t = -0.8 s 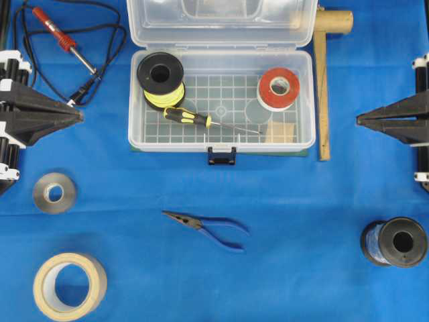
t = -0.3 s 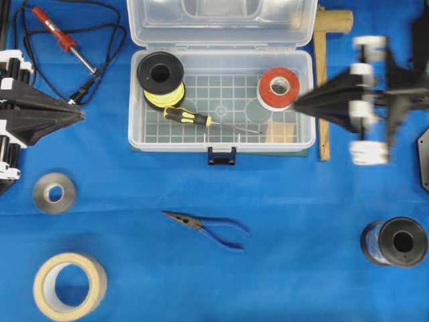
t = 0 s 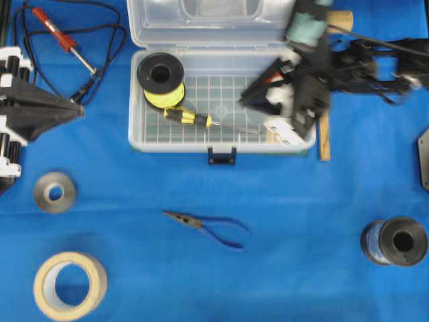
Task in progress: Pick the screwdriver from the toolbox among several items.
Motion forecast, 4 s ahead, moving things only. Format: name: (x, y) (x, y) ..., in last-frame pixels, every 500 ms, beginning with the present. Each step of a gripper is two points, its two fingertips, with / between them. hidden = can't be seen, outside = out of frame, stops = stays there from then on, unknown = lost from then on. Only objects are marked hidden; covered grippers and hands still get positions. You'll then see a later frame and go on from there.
yellow and black screwdriver: (210, 121) (210, 121) (217, 118) (224, 115) (228, 121) (223, 158) (218, 195) (221, 187) (222, 184)
robot's left gripper: (76, 110)/(76, 115) (76, 106)/(76, 111) (76, 107)/(76, 111) (75, 106)/(75, 110) (74, 105)/(73, 110) (71, 104)/(71, 109) stops
robot's right gripper: (241, 104)/(247, 92) (183, 122)/(205, 95) (180, 126)/(199, 104) (183, 119)/(194, 106) (210, 120)/(223, 103) (199, 186)/(208, 169) (191, 196)/(200, 181) (185, 198)/(204, 163) (237, 154)/(252, 112)

